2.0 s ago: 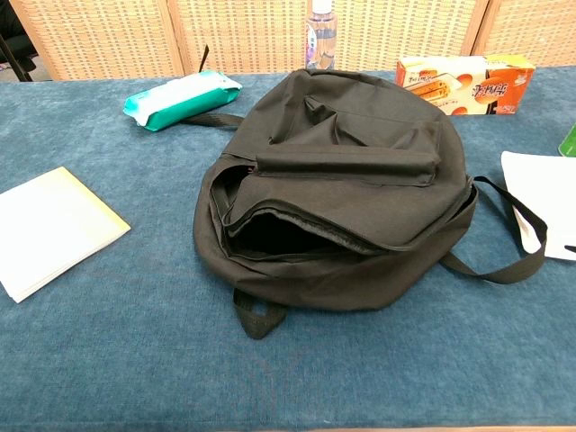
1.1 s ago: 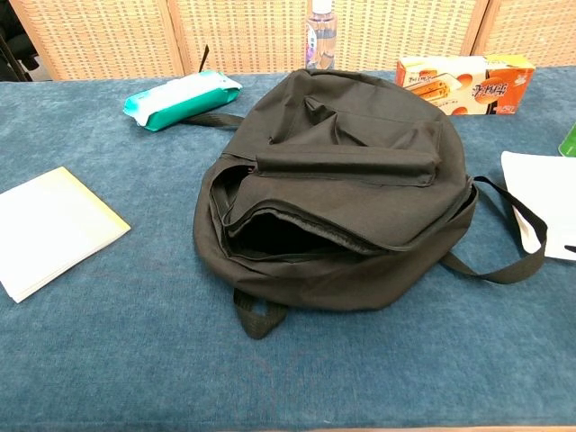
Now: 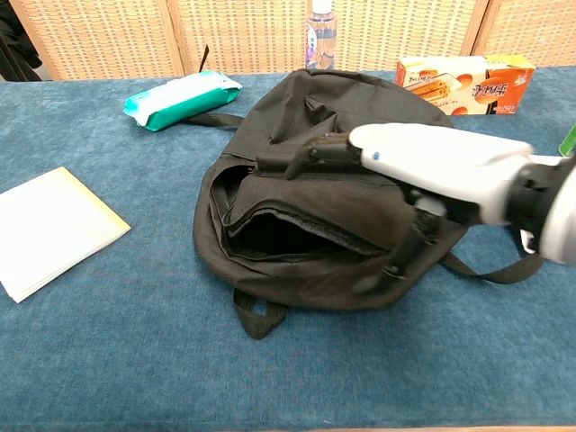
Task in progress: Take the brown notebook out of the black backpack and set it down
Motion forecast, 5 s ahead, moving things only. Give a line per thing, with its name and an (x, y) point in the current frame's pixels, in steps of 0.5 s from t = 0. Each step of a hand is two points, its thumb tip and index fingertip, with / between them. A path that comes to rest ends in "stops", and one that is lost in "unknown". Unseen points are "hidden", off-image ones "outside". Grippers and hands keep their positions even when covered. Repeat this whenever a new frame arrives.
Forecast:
black backpack: (333, 193) (333, 193) (332, 188) (329, 174) (329, 166) (331, 166) (330, 161) (324, 155) stops
left robot hand: outside outside outside (36, 223)/(104, 92) (112, 229)/(181, 103) (191, 239)/(255, 112) (223, 239)/(280, 105) (256, 244)/(309, 127) (289, 250)/(337, 147) (318, 247)/(355, 153) (339, 244)/(372, 156)
right robot hand: (355, 289)/(288, 177) (343, 239)/(305, 165) (340, 164)/(326, 129) (336, 64)/(328, 43) (343, 22)/(338, 6) (350, 12)/(347, 1) (360, 4)/(355, 0) (352, 0)/(347, 0) (346, 0)/(341, 0) (343, 0)/(338, 0) (339, 0)/(334, 0)

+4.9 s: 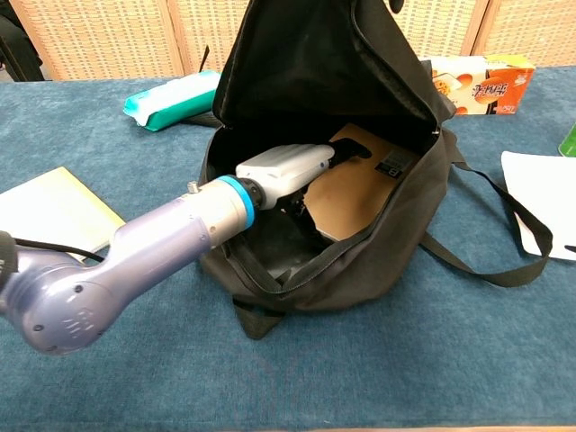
black backpack: (322, 153) (324, 154) (328, 154) (328, 153) (328, 152) (328, 156) (333, 164) (336, 171) (338, 179) (336, 188) (339, 191)
brown spiral notebook: (352, 182) (361, 178) (362, 177) (360, 159) (358, 155) (351, 155) (338, 157) (316, 152) (285, 113) (239, 49) (119, 26)
left robot hand: (337, 245)/(370, 156) (347, 239)/(378, 159) (349, 237)/(382, 164) (345, 186)/(382, 159) (339, 177)/(374, 159) (333, 167)/(362, 160) (315, 155)/(344, 147) (289, 139)/(322, 130) (236, 73)/(279, 67) (183, 0)/(220, 0) outside
right robot hand: (339, 0)/(335, 0) (337, 0)/(333, 0) (344, 0)/(339, 0) (351, 0)/(347, 0) outside outside (389, 0)/(384, 0) (403, 8)/(401, 2) (419, 47)/(420, 18) (423, 86)/(426, 52) (419, 109)/(418, 67)

